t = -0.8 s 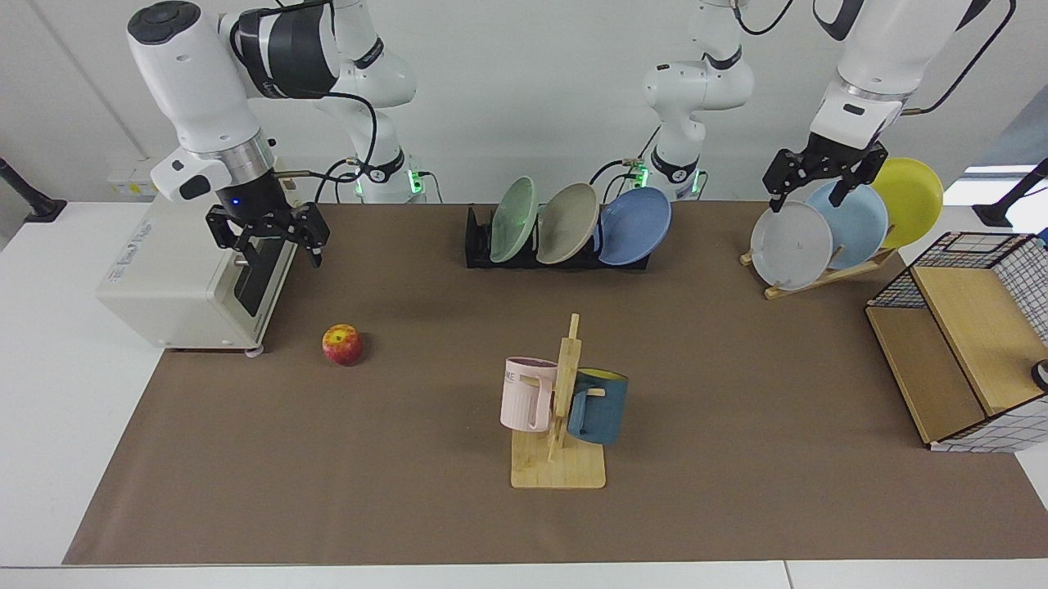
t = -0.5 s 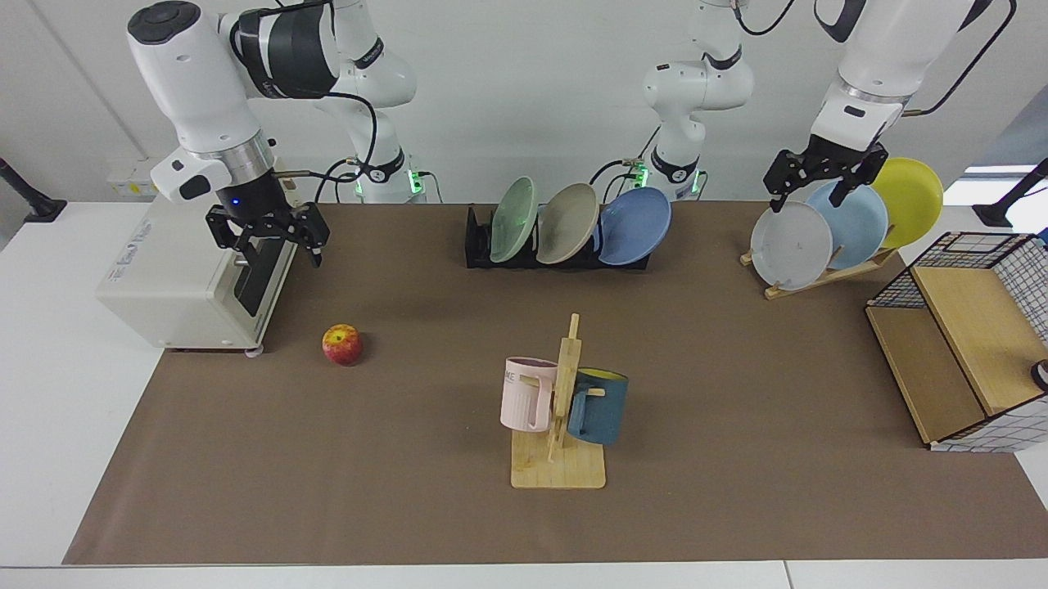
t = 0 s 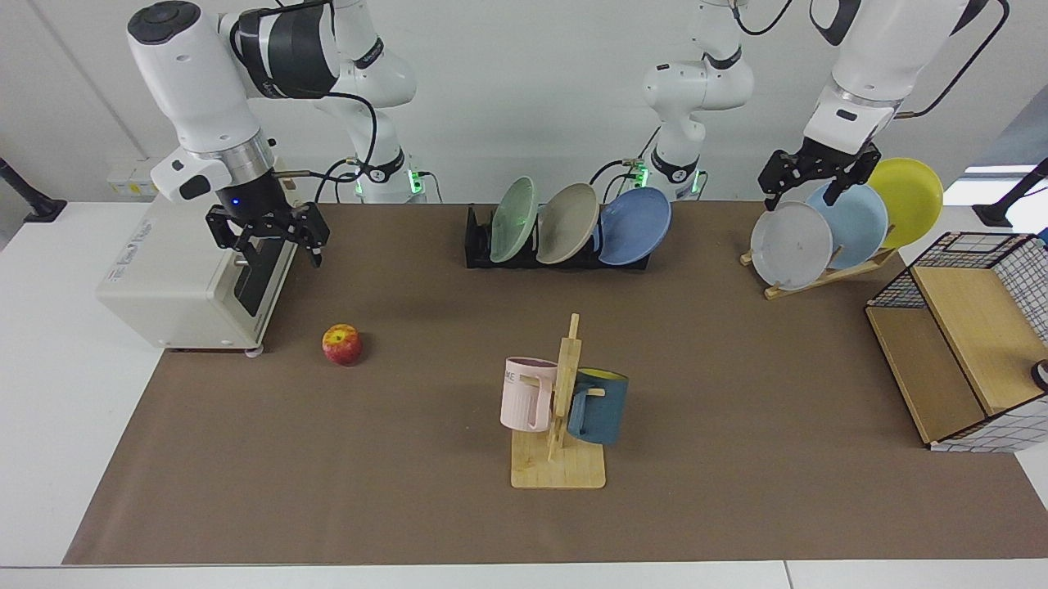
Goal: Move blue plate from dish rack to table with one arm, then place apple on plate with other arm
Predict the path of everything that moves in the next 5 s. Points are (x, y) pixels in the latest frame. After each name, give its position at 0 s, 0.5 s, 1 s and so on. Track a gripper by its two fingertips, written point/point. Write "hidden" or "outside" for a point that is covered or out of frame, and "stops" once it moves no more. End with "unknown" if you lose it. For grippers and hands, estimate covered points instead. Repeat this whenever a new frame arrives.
blue plate: (634, 226) (634, 226) (634, 226) (634, 226) (634, 226) (635, 225) (639, 224) (649, 224) (662, 250) (574, 305) (550, 316)
left gripper: (251, 265)/(318, 267) (251, 265)/(318, 267) (251, 265)/(318, 267) (251, 265)/(318, 267) (251, 265)/(318, 267) (256, 261)/(323, 264) (268, 270)/(333, 272) (293, 306)/(349, 303) (307, 328)/(358, 327) (318, 342)/(360, 343) (314, 341)/(357, 344)
right gripper: (770, 209)/(827, 205) (717, 205)/(770, 198) (670, 206)/(720, 197) (652, 227)/(700, 213) (652, 227)/(683, 219) (658, 217)/(676, 213) (666, 207)/(675, 205) (676, 200)/(684, 198) (698, 226)/(706, 224) (610, 289)/(619, 289) (586, 303)/(594, 303)

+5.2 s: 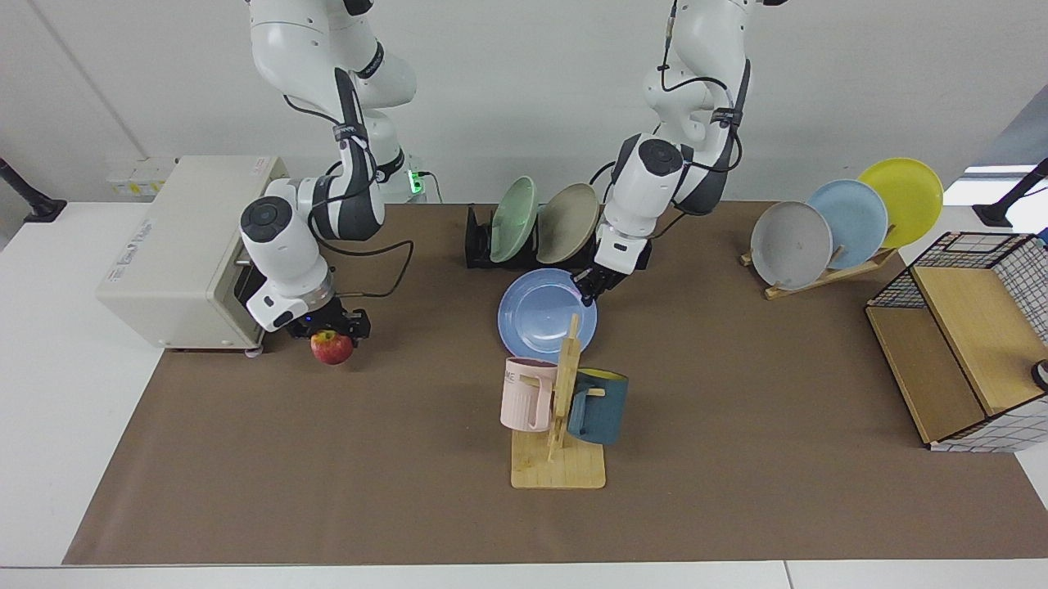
red apple: (332, 344) (315, 313) (326, 293) (449, 278) (521, 285) (544, 307) (552, 304) stops
left gripper: (311, 340)/(355, 344) (288, 310)/(341, 311) (299, 290)/(353, 293) (425, 275)/(473, 277) (500, 282)/(543, 285) (524, 306)/(566, 308) (527, 302)/(576, 305) (491, 287)/(545, 287) (374, 312)/(429, 309) (288, 304)/(347, 297) (262, 265)/(324, 261)
right gripper: (583, 304)/(591, 304) (586, 312)/(599, 309) (605, 316)/(651, 303) (709, 264)/(761, 252) (771, 220)/(827, 214) stops

